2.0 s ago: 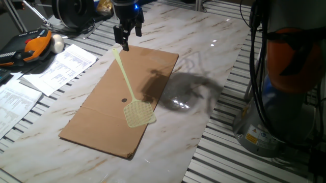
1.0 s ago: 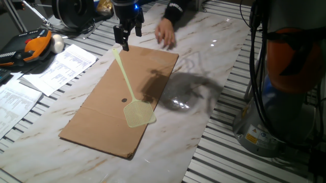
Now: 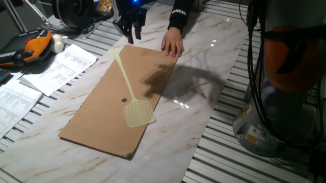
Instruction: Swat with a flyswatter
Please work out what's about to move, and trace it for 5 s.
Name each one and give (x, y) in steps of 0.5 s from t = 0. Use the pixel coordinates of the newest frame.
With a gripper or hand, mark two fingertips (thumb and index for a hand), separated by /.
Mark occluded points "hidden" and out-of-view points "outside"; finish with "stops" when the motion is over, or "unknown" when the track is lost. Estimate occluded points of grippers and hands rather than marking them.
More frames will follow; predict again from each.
light green flyswatter: (133, 97) (133, 97) (134, 96) (140, 94) (143, 87) (150, 89) (149, 91) (149, 91) (146, 89) stops
brown cardboard sheet with dark dot: (123, 99) (123, 99) (124, 99) (128, 96) (132, 93) (144, 96) stops
human hand: (162, 49)/(167, 55) (169, 52)/(172, 56) (173, 53)/(176, 56) (170, 49)/(173, 51) (158, 42)/(162, 44) (145, 43)/(152, 48) (138, 47)/(142, 50) (132, 47)/(134, 50) (123, 42)/(126, 45) (125, 23)/(128, 27) outside
gripper: (132, 39)/(138, 36) (134, 30)/(134, 30) (131, 34)/(131, 34) (130, 36)/(130, 36) (130, 36)/(130, 36) (130, 36)/(130, 36) (127, 38)/(127, 38) (120, 44)/(120, 44) (118, 52)/(118, 52) stops

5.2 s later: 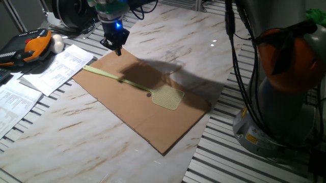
gripper: (118, 53)/(118, 53) (116, 55)/(117, 54) (109, 62)/(111, 61) (106, 67)/(107, 66) (104, 71)/(107, 69) (103, 74)/(108, 70) (104, 75)/(109, 71) (103, 77)/(110, 71) (104, 77)/(110, 72) (106, 75)/(108, 73) (106, 67)/(108, 65)

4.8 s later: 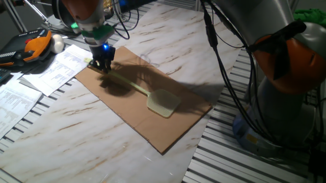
light green flyswatter: (145, 93) (148, 83) (148, 86) (146, 87) (146, 87) (145, 87) (147, 84) (148, 80) (147, 78) (144, 80) (141, 81)
gripper: (105, 71)/(108, 69) (107, 61)/(110, 59) (110, 57)/(112, 55) (110, 57)/(112, 56) (109, 58)/(112, 56) (109, 58)/(112, 56) (110, 51)/(113, 49) (113, 41)/(116, 40) (114, 39)/(117, 38) (113, 42)/(116, 40) (111, 44)/(114, 43)

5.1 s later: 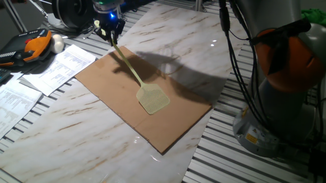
light green flyswatter: (141, 81) (141, 82) (142, 81) (144, 80) (145, 80) (143, 88) (143, 93) (143, 95) stops
brown cardboard sheet with dark dot: (144, 96) (144, 96) (144, 98) (145, 104) (146, 107) stops
human hand: outside outside (129, 23)/(131, 32) (125, 38)/(128, 51) (139, 36)/(145, 50) (141, 22)/(144, 33) outside outside outside outside outside
gripper: (111, 44)/(114, 43) (111, 45)/(114, 43) (112, 43)/(115, 41) (113, 40)/(116, 39) (114, 38)/(118, 37) (112, 46)/(115, 45) (111, 56)/(114, 54) (111, 59)/(114, 57) (107, 62)/(116, 57) (107, 65)/(116, 60) (107, 67)/(117, 63)

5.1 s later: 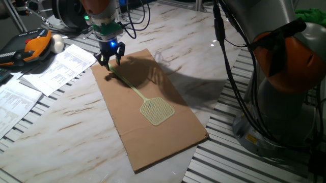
light green flyswatter: (143, 98) (143, 98) (143, 98) (143, 98) (143, 98) (143, 98) (143, 97) (143, 97) (144, 95) (147, 90) (149, 88)
gripper: (108, 68)/(117, 64) (108, 70)/(117, 65) (108, 70)/(117, 65) (108, 70)/(117, 65) (107, 70)/(116, 66) (110, 70)/(115, 67) (110, 70)/(114, 68) (111, 68)/(114, 67) (111, 65)/(115, 63) (116, 58)/(119, 57) (116, 57)/(120, 55)

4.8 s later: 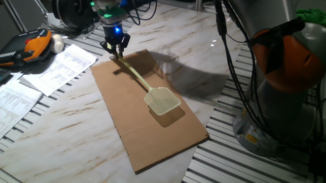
light green flyswatter: (149, 87) (148, 89) (148, 88) (149, 81) (150, 76) (142, 83) (138, 90) (138, 93) (136, 98) (141, 100) (144, 101)
gripper: (116, 58)/(119, 56) (117, 57)/(120, 55) (116, 57)/(120, 55) (118, 51)/(121, 50) (120, 39)/(123, 38) (117, 42)/(120, 41) (116, 46)/(120, 45) (115, 47)/(119, 47) (116, 52)/(120, 52) (116, 53)/(120, 52) (116, 47)/(123, 45)

